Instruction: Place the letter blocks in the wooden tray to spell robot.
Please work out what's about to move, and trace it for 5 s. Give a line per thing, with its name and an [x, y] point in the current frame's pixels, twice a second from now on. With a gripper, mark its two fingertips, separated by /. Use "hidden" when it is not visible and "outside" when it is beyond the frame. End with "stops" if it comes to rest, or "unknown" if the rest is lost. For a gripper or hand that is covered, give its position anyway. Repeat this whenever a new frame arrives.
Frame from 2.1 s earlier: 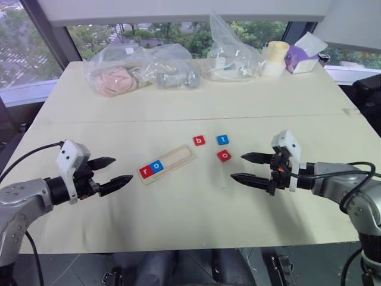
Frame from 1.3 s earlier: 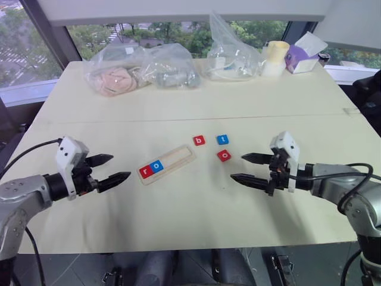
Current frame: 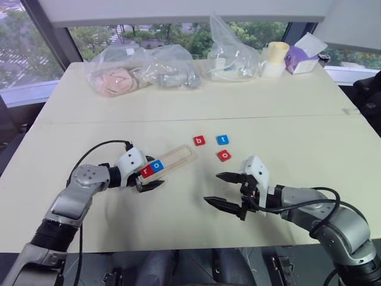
wooden tray: [167, 164] [166, 164] [172, 166] [180, 170] [184, 178] [182, 178] [180, 178] stops
red letter r block: [146, 172] [146, 172] [151, 171] [158, 170] [163, 175] [162, 175] [159, 175] stops
blue letter o block: [157, 166] [156, 167] [163, 167] [173, 169] [177, 175] [175, 175] [173, 175] stops
red letter b block: [199, 141] [198, 141] [199, 141] [199, 141] [199, 141] [197, 140] [194, 140] [190, 139] [208, 150] [232, 165] [242, 173]
red letter o block: [224, 155] [223, 155] [224, 156] [224, 156] [224, 156] [222, 155] hidden hidden hidden [216, 154] [216, 154]
blue letter t block: [223, 139] [222, 140] [222, 140] [223, 140] [222, 140] [220, 139] hidden hidden hidden [214, 138] [214, 138]
left gripper: [155, 159]/[165, 181] [150, 161]/[162, 181] [156, 161]/[163, 181] [165, 161]/[166, 184] [169, 166]/[169, 188] [156, 155]/[161, 177] [133, 134]/[147, 151] [130, 132]/[149, 147] [146, 138]/[162, 156] [164, 145]/[176, 167] [171, 151]/[181, 175]
right gripper: [215, 175]/[204, 198] [215, 170]/[203, 193] [224, 163]/[211, 184] [239, 158]/[224, 176] [239, 154]/[222, 171] [221, 138]/[204, 155] [198, 128]/[186, 141] [192, 131]/[185, 140] [210, 144]/[202, 150] [233, 160]/[224, 163] [247, 163]/[233, 171]

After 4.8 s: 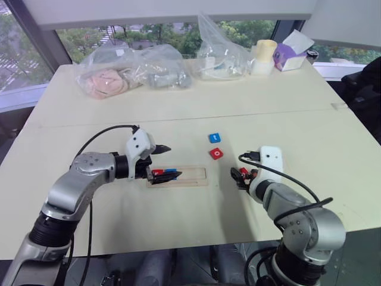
red letter b block: [242, 173] [243, 174] [243, 174] [241, 178] [198, 166] [186, 175] stops
left gripper: [171, 149]/[182, 172] [169, 155]/[177, 181] [166, 162]/[172, 190] [163, 162]/[171, 189] [138, 166]/[147, 192] [138, 167]/[147, 193] [140, 166]/[150, 191] [139, 165]/[150, 189] [149, 151]/[162, 174] [156, 143]/[169, 165] [160, 150]/[170, 174]
right gripper: [248, 164]/[231, 169] [246, 161]/[238, 174] [243, 159]/[245, 180] [239, 170]/[243, 185] [197, 160]/[199, 173] [186, 167]/[187, 181] [185, 167]/[184, 180] [186, 147]/[183, 172] [205, 147]/[197, 163] [217, 147]/[210, 156] [226, 149]/[218, 158]

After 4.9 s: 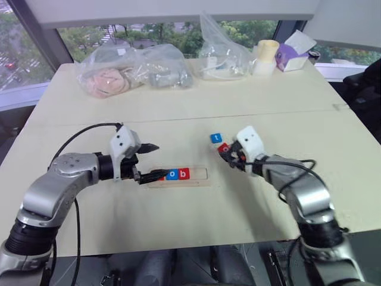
red letter o block: [224, 149] [219, 172] [202, 170] [193, 175] [193, 173] [192, 171] [192, 171] [192, 171] [193, 171] [198, 172] [196, 172]
left gripper: [160, 148]/[170, 171] [163, 160]/[170, 186] [160, 168]/[167, 196] [159, 172]/[166, 198] [159, 169]/[166, 196] [159, 167]/[167, 194] stops
right gripper: [228, 145]/[219, 153] [220, 166]/[215, 179] [201, 163]/[201, 177] [193, 167]/[193, 182] [189, 158]/[189, 181] [188, 162]/[189, 178] [190, 164]/[192, 178] [190, 165]/[192, 178] [191, 164]/[192, 177] [196, 165]/[198, 178] [192, 159]/[192, 180]

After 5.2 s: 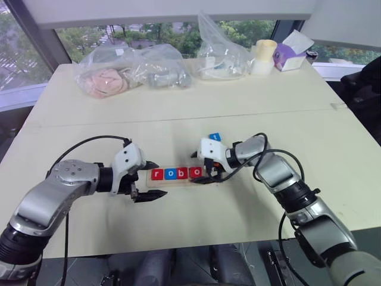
blue letter t block: [215, 138] [213, 138] [212, 138] [210, 138] [211, 138] [210, 137] [226, 140] [226, 168] [224, 175] [223, 177] [222, 178]
left gripper: [160, 166]/[168, 192] [157, 159]/[167, 183] [154, 151]/[166, 174] [152, 148]/[166, 169] [152, 151]/[164, 173] [156, 150]/[169, 173] [157, 154]/[167, 177] [164, 156]/[174, 179] [161, 158]/[171, 182] [158, 164]/[166, 191] [155, 170]/[161, 201]
right gripper: [190, 157]/[190, 181] [200, 145]/[196, 167] [209, 134]/[201, 152] [211, 131]/[203, 149] [217, 130]/[202, 142] [211, 130]/[202, 140] [227, 135]/[219, 142] [229, 164]/[220, 169] [247, 150]/[226, 162] [237, 159]/[225, 171] [225, 169]/[223, 182]

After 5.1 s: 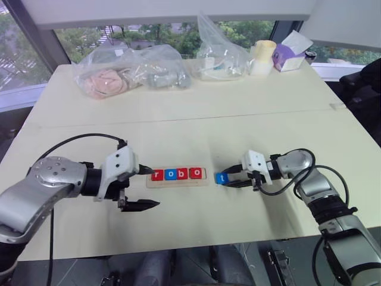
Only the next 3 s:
blue letter t block: [221, 178] [217, 168] [209, 172] [204, 173] [199, 170] stops
left gripper: [155, 172]/[160, 203] [152, 170]/[158, 200] [154, 171]/[161, 199] [154, 172]/[161, 200] [155, 171]/[162, 199] [152, 167]/[160, 194] [152, 169]/[160, 195]
right gripper: [222, 172]/[223, 185] [217, 161]/[217, 175] [210, 165]/[210, 178] [204, 166]/[205, 179] [198, 163]/[199, 179] [202, 131]/[196, 155] [198, 141]/[193, 164]

